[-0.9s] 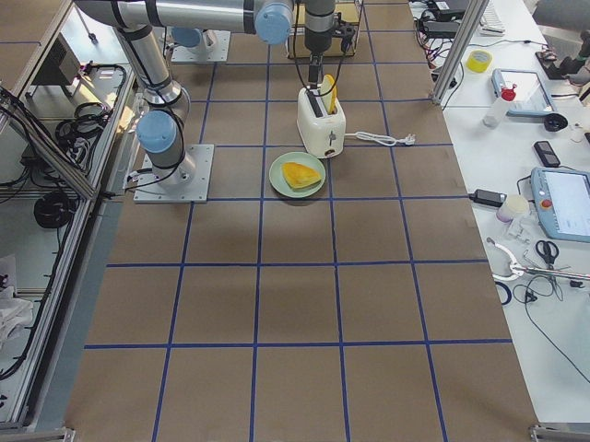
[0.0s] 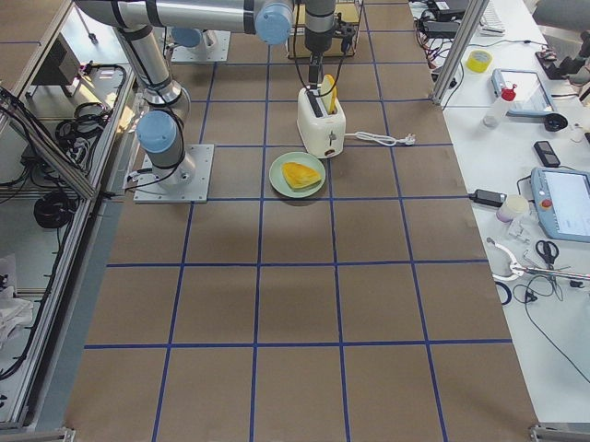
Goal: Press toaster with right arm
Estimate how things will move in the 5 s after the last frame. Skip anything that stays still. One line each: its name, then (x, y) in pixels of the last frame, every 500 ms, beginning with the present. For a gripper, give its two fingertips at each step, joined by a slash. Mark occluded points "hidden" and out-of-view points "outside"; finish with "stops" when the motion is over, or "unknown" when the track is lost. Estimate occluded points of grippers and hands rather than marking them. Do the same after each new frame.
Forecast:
robot gripper: (313, 88)/(314, 88) (317, 88)/(319, 88) (321, 88)/(323, 88) (326, 97)/(328, 97) (331, 118)/(333, 118) (333, 131)/(334, 131) (332, 141)/(334, 141) (332, 147)/(333, 147) (331, 148)/(333, 148) (331, 151)/(332, 151) (330, 153)/(332, 153)

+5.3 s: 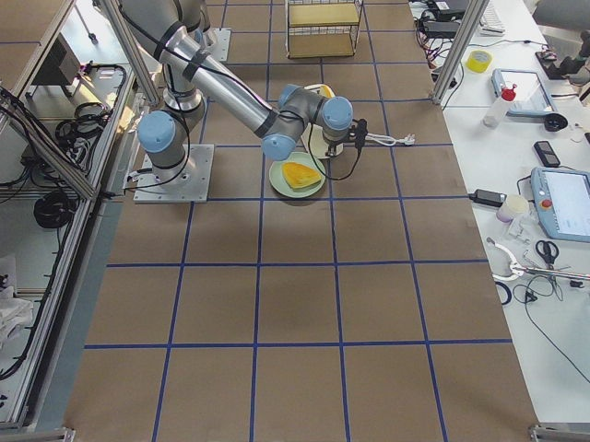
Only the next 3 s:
robot gripper: (330, 155)/(332, 155) (329, 151)/(331, 151) (326, 143)/(328, 143) (321, 131)/(323, 131) (317, 120)/(319, 120) (310, 103)/(312, 103) (305, 91)/(307, 91)

